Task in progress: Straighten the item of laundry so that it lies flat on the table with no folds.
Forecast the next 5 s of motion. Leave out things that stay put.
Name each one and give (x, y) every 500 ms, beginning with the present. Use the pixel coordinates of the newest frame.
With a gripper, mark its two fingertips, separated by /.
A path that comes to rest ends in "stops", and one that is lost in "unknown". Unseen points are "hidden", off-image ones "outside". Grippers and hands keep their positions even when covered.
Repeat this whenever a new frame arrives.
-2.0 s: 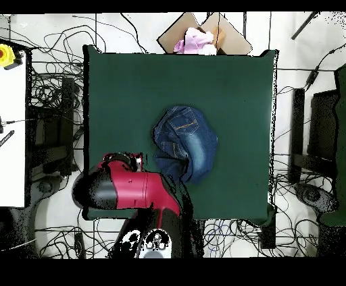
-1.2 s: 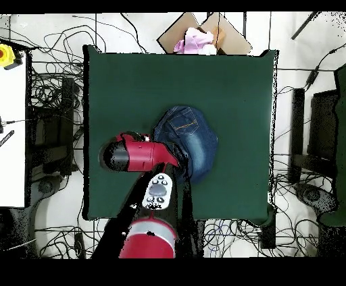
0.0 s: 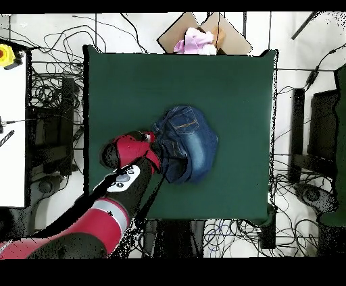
gripper: (147, 132)/(155, 132) (147, 132)/(156, 132) (148, 132)/(156, 132) (151, 131)/(160, 131) (152, 130)/(160, 130) (154, 130)/(155, 130) (153, 126)/(153, 126) (152, 124)/(156, 124) (150, 127)/(159, 127) (151, 128)/(159, 129) (155, 129)/(155, 129)

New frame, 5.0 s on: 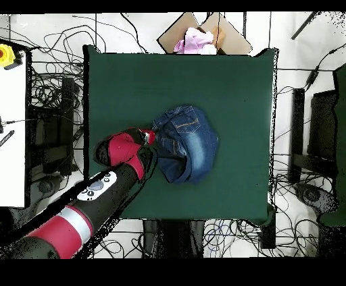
blue denim jeans: (186, 144) (183, 144) (169, 147) (152, 150) (137, 152) (118, 156) (98, 157) (98, 158) (117, 159) (131, 154) (144, 143)
gripper: (155, 129)/(155, 129) (151, 130)/(151, 130) (130, 145)/(130, 145) (105, 151)/(105, 151) (85, 156)/(85, 156) (62, 165)/(62, 165) (31, 168)/(31, 168) (32, 179)/(32, 179) (96, 176)/(96, 176) (128, 168)/(128, 168) (151, 143)/(151, 143)

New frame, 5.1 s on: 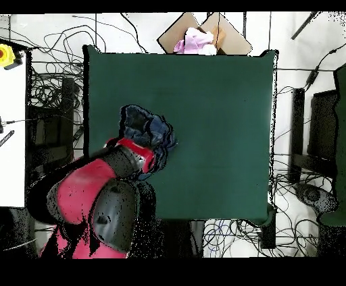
blue denim jeans: (147, 141) (171, 142) (185, 147) (191, 149) (197, 152) (201, 155) stops
gripper: (160, 137)/(160, 137) (210, 140)/(210, 140) (231, 150)/(231, 150) (237, 146)/(237, 146) (245, 158)/(245, 158) (247, 160)/(247, 160) (248, 158)/(248, 159) (246, 156)/(255, 159) (245, 161)/(255, 165) (227, 141)/(237, 144) (195, 131)/(205, 132)

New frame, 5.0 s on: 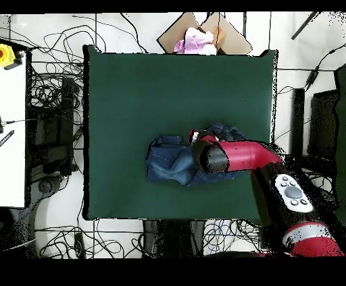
blue denim jeans: (201, 156) (201, 156) (201, 156) (201, 156) (201, 156) (200, 157) (196, 157) (189, 157) (183, 156) (178, 156) (176, 156)
gripper: (195, 131)/(205, 132) (161, 134)/(171, 135) (142, 138)/(152, 139) (149, 154)/(158, 154) (143, 162)/(152, 162) (143, 161)/(150, 162) (145, 162)/(145, 162) (135, 161)/(135, 161) (129, 159)/(129, 159) (122, 159)/(123, 159) (110, 159)/(120, 160)

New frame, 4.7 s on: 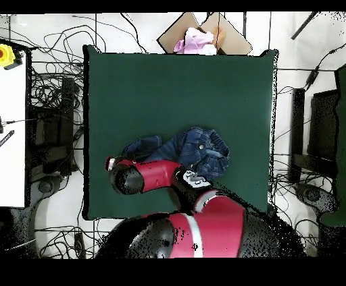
blue denim jeans: (177, 156) (175, 156) (175, 156) (175, 156) (175, 156) (175, 156) (175, 156) (177, 156) (185, 160) (191, 163) (195, 164)
gripper: (112, 159)/(121, 160) (112, 159)/(123, 160) (125, 154)/(135, 155) (148, 140)/(158, 141) (171, 141)/(181, 141) (180, 149)/(189, 149) (180, 148)/(185, 148) (190, 147)/(190, 147) (219, 157)/(219, 157) (214, 156)/(214, 156) (220, 156)/(220, 156)

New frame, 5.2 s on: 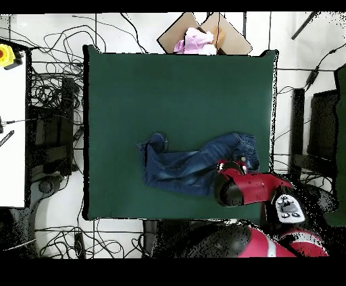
blue denim jeans: (201, 166) (205, 168) (205, 168) (206, 166) (208, 165) (211, 163) (216, 159) stops
gripper: (231, 159)/(231, 159) (237, 163)/(237, 163) (237, 160)/(237, 160) (239, 157)/(239, 157) (240, 155)/(240, 155) (245, 151)/(245, 151) (255, 147)/(255, 147) (254, 147)/(263, 144) (255, 148)/(265, 147) (240, 147)/(251, 147) (192, 140)/(202, 138)

